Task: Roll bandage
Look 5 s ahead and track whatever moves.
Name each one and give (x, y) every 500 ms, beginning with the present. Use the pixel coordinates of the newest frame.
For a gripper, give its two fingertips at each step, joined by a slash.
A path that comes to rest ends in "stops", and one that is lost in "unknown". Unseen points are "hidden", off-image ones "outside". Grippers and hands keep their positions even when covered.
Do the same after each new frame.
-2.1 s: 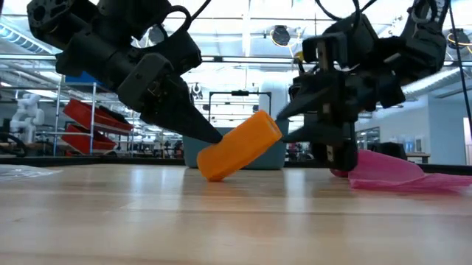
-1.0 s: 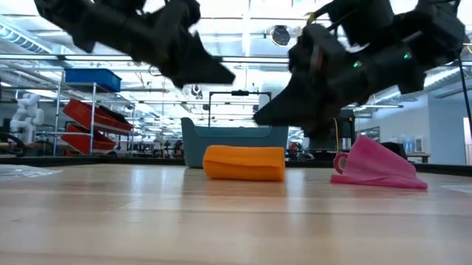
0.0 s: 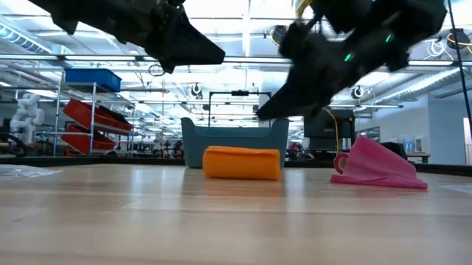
clear plastic zip bag: (469, 189) (469, 189) (469, 189) (464, 186) (452, 177) (403, 155) (332, 120) (286, 97) (276, 100) (265, 103) (262, 104)
robot's left gripper: (224, 60)/(224, 57) (220, 55)/(219, 51) (230, 61)/(229, 56) (234, 68)/(234, 65) (244, 60)/(246, 56) (257, 41)/(259, 35) (265, 33)/(267, 26) (274, 19)/(277, 8) (265, 50)/(271, 40) (263, 58)/(268, 49) (264, 65)/(269, 57)
robot's right gripper: (258, 116)/(258, 116) (453, 128)/(448, 134) outside outside outside (399, 103)/(399, 103) (323, 73)/(323, 73) (300, 55)/(300, 55) (279, 53)/(279, 53) (274, 61)/(274, 61) (274, 64)/(274, 64)

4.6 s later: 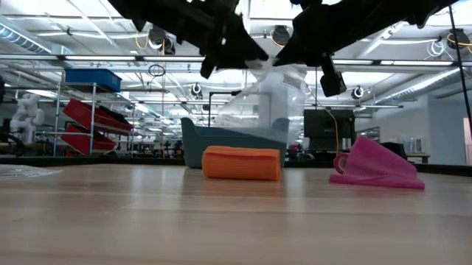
clear plastic zip bag: (263, 104) (262, 104) (262, 105) (261, 103) (259, 98) (260, 100) (255, 100) (246, 109) (238, 119) (230, 124) (228, 134)
robot's left gripper: (261, 67)/(267, 59) (264, 62)/(269, 54) (264, 66)/(269, 58) (266, 67)/(270, 60) (265, 64)/(266, 64) (259, 68)/(259, 68) (246, 66)/(246, 66) (226, 82)/(226, 82) (227, 86)/(227, 86) (229, 85)/(229, 85) (219, 92)/(219, 92)
robot's right gripper: (274, 61)/(274, 61) (274, 65)/(274, 65) (274, 64)/(274, 64) (272, 60)/(272, 60) (272, 60)/(272, 60) (277, 74)/(277, 73) (280, 99)/(280, 99) (272, 77)/(272, 76) (251, 88)/(246, 73) (250, 116)/(249, 115) (253, 132)/(253, 132)

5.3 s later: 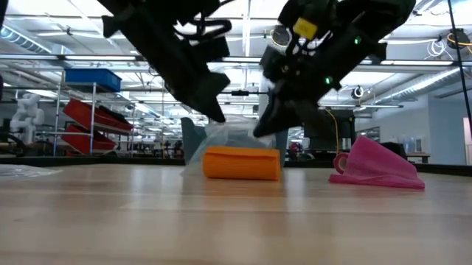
clear plastic zip bag: (229, 147) (229, 134) (226, 138) (227, 148) (233, 145) (243, 143) (235, 141) (228, 142) (234, 142) (245, 140) (238, 140)
robot's left gripper: (223, 121)/(223, 121) (218, 99)/(218, 99) (214, 109)/(214, 109) (226, 132)/(226, 132) (237, 125)/(237, 125) (237, 128)/(237, 128) (249, 131)/(249, 131) (258, 103)/(258, 103) (238, 116)/(238, 116) (230, 123)/(230, 123) (229, 123)/(229, 123)
robot's right gripper: (256, 133)/(255, 132) (272, 89)/(268, 96) (259, 94)/(262, 98) (244, 125)/(246, 125) (249, 124)/(249, 124) (254, 118)/(254, 118) (255, 123)/(255, 123) (255, 137)/(255, 137) (259, 152)/(259, 152) (253, 115)/(254, 116) (256, 152)/(255, 151)

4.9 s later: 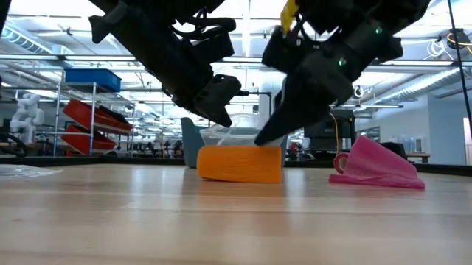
orange bandage roll: (240, 163) (240, 163) (240, 163) (248, 158) (251, 143) (252, 147) (251, 149) (247, 142) (244, 134) (238, 129) (231, 124)
clear plastic zip bag: (240, 140) (227, 143) (221, 144) (225, 150) (221, 151) (218, 149) (212, 147) (203, 146) (194, 144) (190, 137) (187, 129)
robot's left gripper: (229, 123)/(229, 123) (229, 123)/(229, 123) (229, 123)/(229, 123) (214, 129)/(214, 129) (213, 137)/(213, 137) (217, 135)/(217, 135) (226, 129)/(226, 129) (226, 134)/(226, 134) (231, 137)/(231, 137) (240, 131)/(240, 131) (242, 118)/(242, 118)
robot's right gripper: (258, 143)/(256, 144) (244, 154)/(246, 155) (248, 170)/(250, 172) (257, 161)/(259, 165) (256, 144)/(260, 146) (258, 146)/(262, 148) (257, 158)/(262, 159) (261, 154)/(266, 154) (243, 136)/(248, 138) (243, 138)/(247, 141) (243, 137)/(244, 137)

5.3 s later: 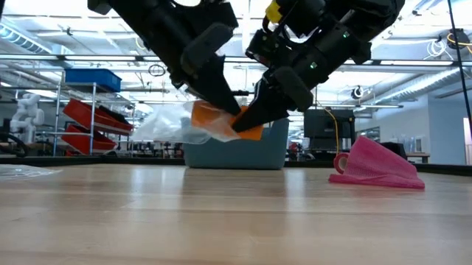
orange bandage roll: (227, 121) (236, 131) (249, 134) (260, 115) (256, 102) (252, 105) (245, 111) (260, 122) (274, 137) (273, 134) (278, 123)
clear plastic zip bag: (185, 124) (199, 140) (227, 141) (261, 116) (264, 99) (258, 99) (251, 107) (265, 114) (281, 126) (274, 126) (278, 114)
robot's left gripper: (237, 112)/(237, 112) (237, 120)/(237, 120) (243, 115)/(243, 115) (244, 72)/(244, 72) (240, 57)/(240, 57) (237, 56)/(237, 56) (237, 54)/(237, 52) (239, 79)/(239, 79) (261, 91)/(262, 91) (266, 82)/(267, 82) (272, 75)/(273, 74)
robot's right gripper: (234, 127)/(235, 125) (241, 130)/(247, 135) (257, 112)/(261, 123) (300, 85)/(298, 89) (316, 76)/(307, 79) (305, 64)/(298, 68) (300, 77)/(300, 77) (306, 97)/(309, 100) (325, 95)/(326, 99) (328, 75)/(331, 77) (300, 56)/(300, 49)

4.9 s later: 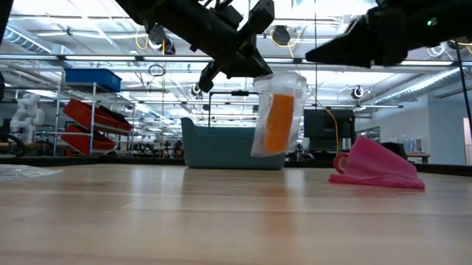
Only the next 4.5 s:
orange bandage roll: (279, 123) (275, 125) (273, 124) (273, 121) (286, 127) (346, 114) (369, 111) (354, 127) (373, 143) (400, 161)
clear plastic zip bag: (278, 114) (276, 115) (275, 114) (275, 108) (288, 115) (347, 98) (370, 89) (354, 99) (374, 127) (403, 158)
robot's left gripper: (271, 75)/(273, 74) (275, 74)/(276, 73) (279, 73)/(280, 71) (285, 66)/(286, 65) (291, 56)/(292, 55) (272, 55)/(275, 48) (294, 41)/(295, 33) (295, 58)/(295, 56) (290, 68)/(291, 65) (280, 86)/(280, 82)
robot's right gripper: (307, 57)/(309, 55) (282, 76)/(281, 68) (283, 86)/(282, 85) (292, 98)/(292, 98) (305, 95)/(305, 95) (349, 58)/(349, 58) (367, 5)/(367, 5) (367, 41)/(367, 41) (424, 61)/(410, 71) outside

